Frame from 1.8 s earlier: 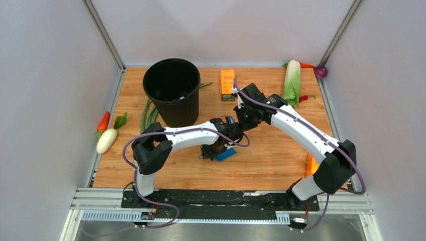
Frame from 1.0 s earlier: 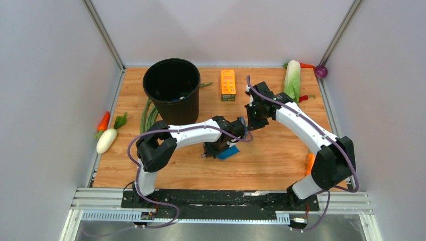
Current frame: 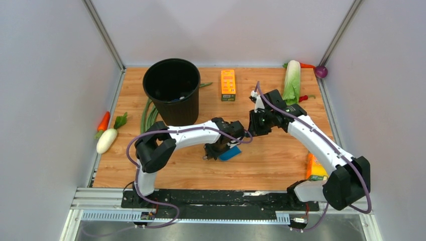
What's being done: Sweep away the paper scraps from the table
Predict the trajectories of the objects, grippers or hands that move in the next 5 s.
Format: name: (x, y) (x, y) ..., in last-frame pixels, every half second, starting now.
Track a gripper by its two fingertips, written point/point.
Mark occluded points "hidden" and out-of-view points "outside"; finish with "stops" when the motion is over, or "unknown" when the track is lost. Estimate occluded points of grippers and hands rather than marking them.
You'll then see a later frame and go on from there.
blue dustpan: (225, 153) (228, 150) (232, 143) (235, 135) (234, 121) (232, 106) (219, 91) (200, 79) (194, 74) (187, 57) (182, 43)
blue hand brush: (247, 132) (260, 127) (268, 128) (272, 129) (272, 129) (271, 129) (271, 131) (271, 132) (271, 132) (270, 130) (266, 125)
red paper scrap: hidden hidden hidden hidden hidden (236, 93) (219, 78) (195, 73) (188, 85) hidden hidden
robot's left gripper: (208, 157)/(208, 157) (211, 155)/(211, 155) (217, 147)/(217, 147) (218, 142)/(218, 142) (220, 132)/(220, 132) (219, 120)/(219, 120) (209, 108)/(209, 108) (193, 99)/(193, 99) (193, 96)/(193, 96) (188, 79)/(188, 79) (185, 67)/(185, 67)
robot's right gripper: (247, 136)/(248, 136) (264, 131)/(265, 131) (273, 133)/(274, 133) (275, 134)/(276, 134) (276, 134)/(276, 134) (275, 134)/(276, 134) (275, 135)/(276, 135) (274, 136)/(275, 137) (274, 136)/(275, 136) (274, 136)/(276, 136) (271, 131)/(272, 131)

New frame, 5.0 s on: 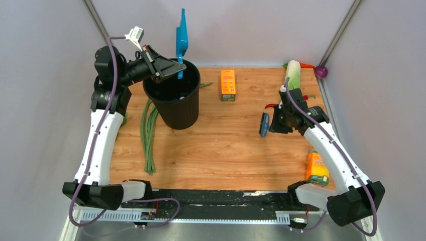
blue dustpan: (182, 42) (209, 88) (203, 127) (204, 136) stops
blue hand brush: (266, 125) (264, 114) (265, 117) (259, 131) (262, 133) (258, 136) stops
robot's left gripper: (186, 67)/(186, 67) (207, 115)/(207, 115) (198, 144)/(198, 144) (203, 152)/(203, 152) (205, 154)/(205, 154) (207, 154)/(207, 154) (206, 154)/(209, 154) (203, 149)/(216, 146) (194, 122)/(208, 122) (173, 96)/(191, 96) (145, 92)/(165, 90)
robot's right gripper: (271, 130)/(272, 130) (269, 120)/(270, 120) (269, 125)/(270, 125) (261, 139)/(261, 140) (264, 143)/(264, 144) (258, 138)/(263, 151) (253, 131)/(264, 147) (257, 126)/(270, 141) (262, 111)/(278, 122) (276, 95)/(294, 104) (279, 97)/(297, 106)

